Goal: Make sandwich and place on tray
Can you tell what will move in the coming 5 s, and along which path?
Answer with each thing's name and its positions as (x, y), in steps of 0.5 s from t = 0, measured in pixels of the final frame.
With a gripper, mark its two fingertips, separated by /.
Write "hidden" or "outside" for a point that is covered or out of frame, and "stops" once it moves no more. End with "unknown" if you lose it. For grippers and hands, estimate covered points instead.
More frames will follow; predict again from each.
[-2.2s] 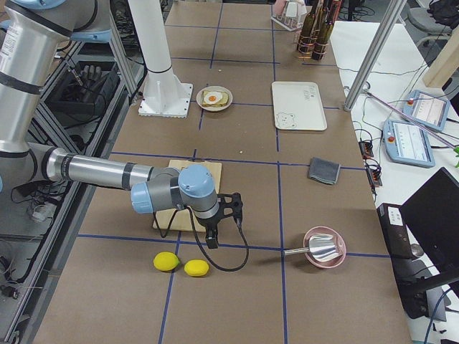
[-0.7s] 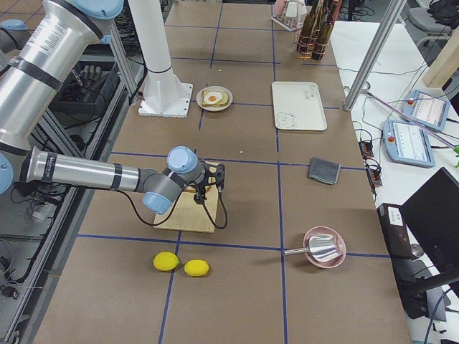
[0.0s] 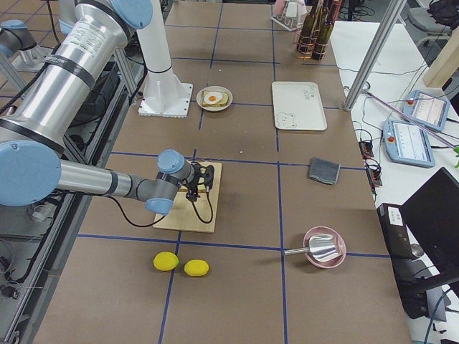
plain bread slice: (199, 183) (199, 183) (199, 180) (199, 168) (200, 156) (204, 138) (211, 116) (217, 95) stops
robot's right gripper: (201, 177)/(198, 196) (197, 181)/(195, 197) (195, 183)/(194, 196) (194, 188)/(194, 190) (194, 174)/(194, 175) (201, 138)/(201, 139) (217, 103)/(217, 104) (219, 93)/(219, 93) (219, 96)/(219, 97) (219, 95)/(219, 98) (236, 90)/(233, 103)

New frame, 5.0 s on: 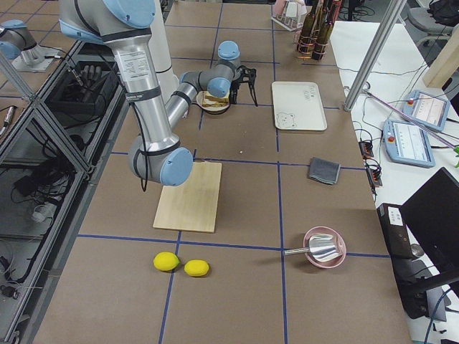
plain bread slice: (219, 94) (219, 94) (219, 94) (219, 94) (218, 94) (216, 94) (213, 94) (218, 92) (235, 88) (273, 90) (284, 96)
white plate with toast and fried egg: (214, 99) (214, 99) (214, 99) (214, 99) (214, 99) (213, 99) (212, 99) (217, 97) (234, 92) (270, 94) (281, 99)
robot's left gripper: outside outside (273, 5)/(264, 9) (249, 45)/(242, 45) (224, 73)/(221, 76) (215, 86)/(214, 88) (214, 89)/(213, 90) (214, 88)/(214, 89) (234, 82)/(234, 82) (272, 81)/(272, 81) (291, 89)/(291, 89)
robot's right gripper: (238, 92)/(235, 105) (254, 133)/(255, 150) (237, 190)/(241, 212) (215, 223)/(218, 247) (213, 227)/(214, 252) (212, 228)/(212, 254) (210, 231)/(210, 257) (209, 234)/(209, 260) (208, 236)/(207, 262) stops

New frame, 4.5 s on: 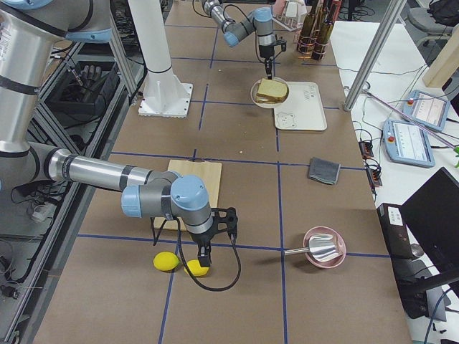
plain bread slice: (272, 90) (284, 95) (295, 101) (299, 102) stops
white plate with toast and fried egg: (270, 93) (281, 99) (291, 105) (295, 107) stops
robot's left gripper: (270, 80)/(270, 80) (291, 88)/(291, 89) (295, 90)/(295, 90) (299, 72)/(297, 77) (286, 43)/(281, 51) (273, 16)/(265, 23) (258, 6)/(252, 11) outside/(241, 3) outside stops
robot's right gripper: (208, 236)/(208, 262) (208, 238)/(208, 264) (208, 239)/(207, 265) (207, 239)/(207, 265) (208, 238)/(207, 265) (215, 229)/(214, 256) (218, 213)/(217, 238) (213, 213)/(213, 237) (211, 214)/(211, 238) stops

